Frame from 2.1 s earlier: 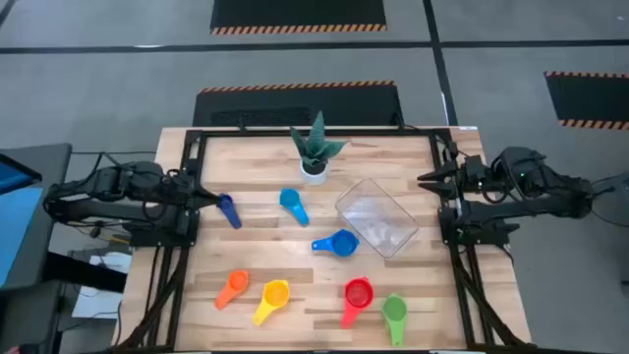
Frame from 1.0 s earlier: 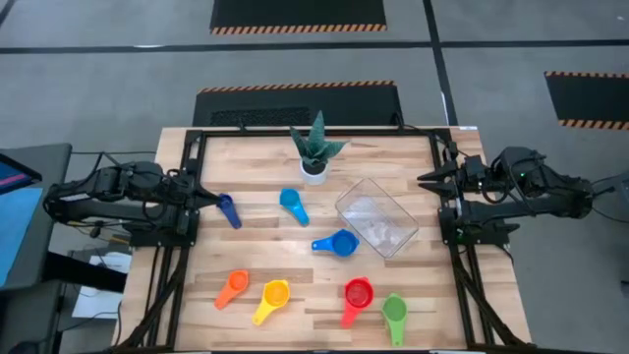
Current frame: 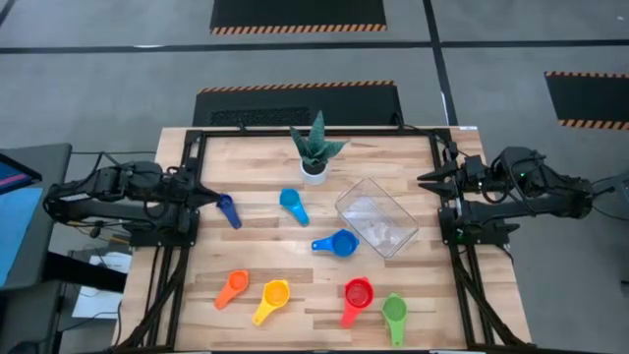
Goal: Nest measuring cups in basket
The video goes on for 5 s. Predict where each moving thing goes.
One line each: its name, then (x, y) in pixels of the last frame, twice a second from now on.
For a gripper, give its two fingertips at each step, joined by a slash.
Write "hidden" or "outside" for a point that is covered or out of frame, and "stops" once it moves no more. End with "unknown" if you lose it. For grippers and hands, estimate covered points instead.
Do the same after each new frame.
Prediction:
robot's left gripper: (225, 198)/(225, 198) (228, 186)/(228, 186) (226, 170)/(226, 170) (227, 182)/(227, 182) (230, 192)/(230, 192) (239, 203)/(239, 203) (247, 190)/(247, 190) (280, 213)/(280, 213) (318, 238)/(318, 238) (354, 261)/(354, 261) (365, 293)/(365, 293)
robot's right gripper: (416, 185)/(415, 179) (416, 185)/(415, 178) (417, 183)/(416, 177) (406, 186)/(405, 180) (388, 195)/(387, 190) (377, 209)/(377, 204) (375, 200)/(376, 195) (374, 191)/(376, 187) stops

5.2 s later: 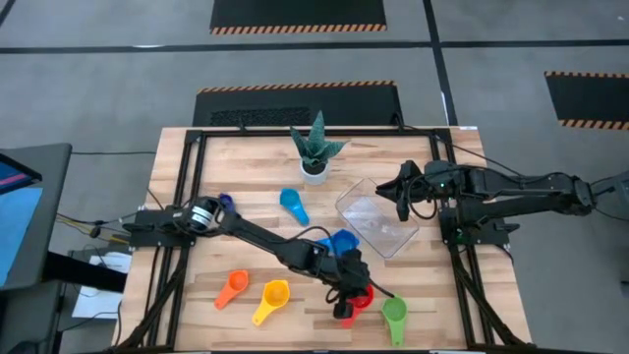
red measuring cup: (357, 298) (357, 298) (351, 294) (339, 287) (327, 280) (320, 279) stops
robot's left gripper: (367, 295)/(367, 295) (359, 290)/(359, 290) (348, 286)/(348, 286) (332, 280)/(332, 280) (313, 273)/(313, 273) (320, 275)/(320, 275) (319, 277)/(319, 277) (318, 274)/(318, 282) (317, 282)/(314, 292) (307, 275)/(303, 285) (314, 280)/(310, 289)

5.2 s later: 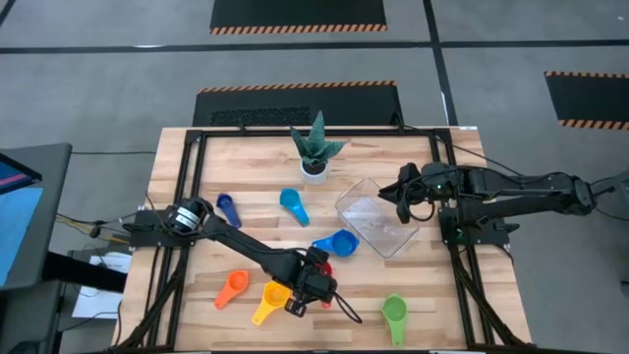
red measuring cup: (320, 278) (322, 277) (323, 276) (326, 273) (352, 237) (378, 202) (378, 197) (378, 198) (377, 194) (380, 197) (384, 201)
robot's left gripper: (317, 281)/(313, 290) (319, 279)/(316, 289) (319, 278)/(317, 287) (321, 284)/(321, 284) (345, 247)/(345, 247) (374, 216)/(374, 216) (376, 206)/(376, 206) (374, 210)/(374, 210) (373, 205)/(373, 205) (375, 211)/(375, 211) (380, 212)/(380, 212)
robot's right gripper: (377, 195)/(379, 191) (377, 195)/(379, 191) (377, 195)/(379, 191) (377, 195)/(378, 191) (381, 164)/(383, 159) (413, 141)/(413, 137) (416, 146)/(415, 141) (406, 181)/(406, 177) (408, 202)/(409, 200) (405, 209)/(406, 208) (397, 217)/(398, 215)

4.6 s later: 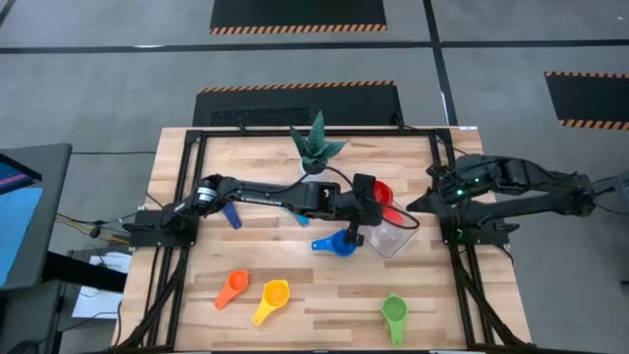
red measuring cup: (381, 199) (385, 201) (385, 200) (384, 199) (383, 198) (382, 198) (382, 195) (389, 192) (387, 180) (378, 196) (370, 207)
robot's left gripper: (378, 211)/(378, 211) (381, 211)/(381, 211) (381, 209)/(381, 209) (380, 210)/(380, 210) (377, 208)/(377, 209) (376, 212)/(375, 213) (373, 200)/(371, 212) (345, 197)/(344, 211) (332, 197)/(333, 210) (316, 195)/(318, 209) (316, 195)/(318, 209)
robot's right gripper: (404, 210)/(405, 208) (394, 216)/(395, 214) (389, 221)/(390, 220) (388, 221)/(388, 221) (387, 220)/(387, 220) (387, 220)/(387, 220) (387, 219)/(387, 219) (393, 213)/(393, 213) (388, 201)/(388, 201) (383, 220)/(383, 220) (374, 230)/(374, 230)

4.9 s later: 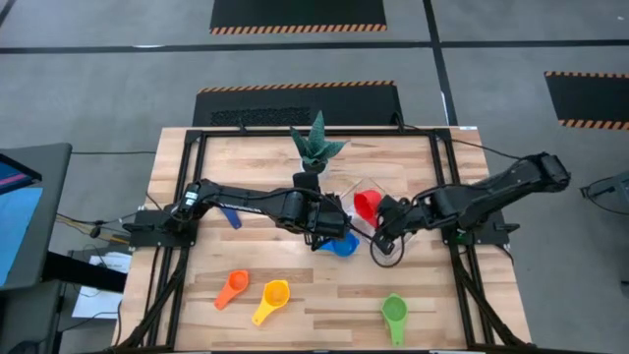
red measuring cup: (371, 207) (369, 207) (369, 209) (369, 214) (368, 218) (367, 220) (368, 218) (371, 220) (376, 224) stops
robot's left gripper: (316, 195)/(318, 209) (317, 195)/(319, 209) (318, 196)/(320, 209) (321, 196)/(323, 209) (322, 196)/(324, 209) (323, 196)/(325, 209) (327, 196)/(329, 209) (327, 196)/(329, 209) (327, 196)/(329, 209) (326, 196)/(327, 209) (312, 209)/(312, 222)
robot's right gripper: (374, 230)/(374, 230) (374, 230)/(374, 230) (377, 228)/(377, 228) (380, 226)/(380, 226) (380, 232)/(380, 232) (379, 233)/(380, 232) (379, 235)/(380, 232) (382, 237)/(384, 233) (386, 236)/(389, 234) (393, 209)/(389, 207) (434, 235)/(429, 230)

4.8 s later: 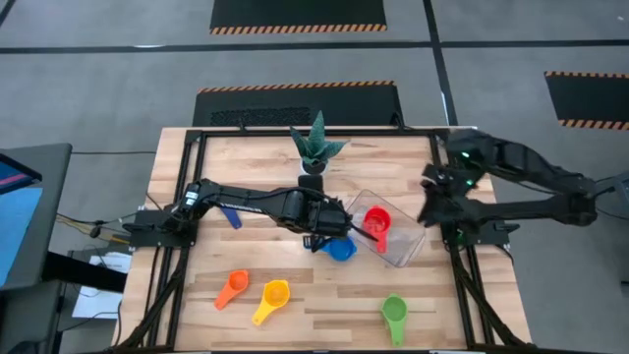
robot's left gripper: (319, 201)/(320, 214) (302, 226)/(301, 240) (267, 212)/(270, 226) (270, 213)/(273, 226) (287, 213)/(290, 226) (314, 240)/(316, 253) (339, 242)/(340, 255) (347, 254)/(343, 266) (339, 254)/(334, 265) (340, 251)/(335, 262) (334, 254)/(332, 259)
robot's right gripper: (422, 227)/(416, 222) (444, 232)/(447, 226) (440, 248)/(444, 240) (422, 282)/(427, 275) (401, 280)/(406, 275) (393, 255)/(398, 248) (395, 251)/(400, 245) (396, 253)/(400, 247) stops

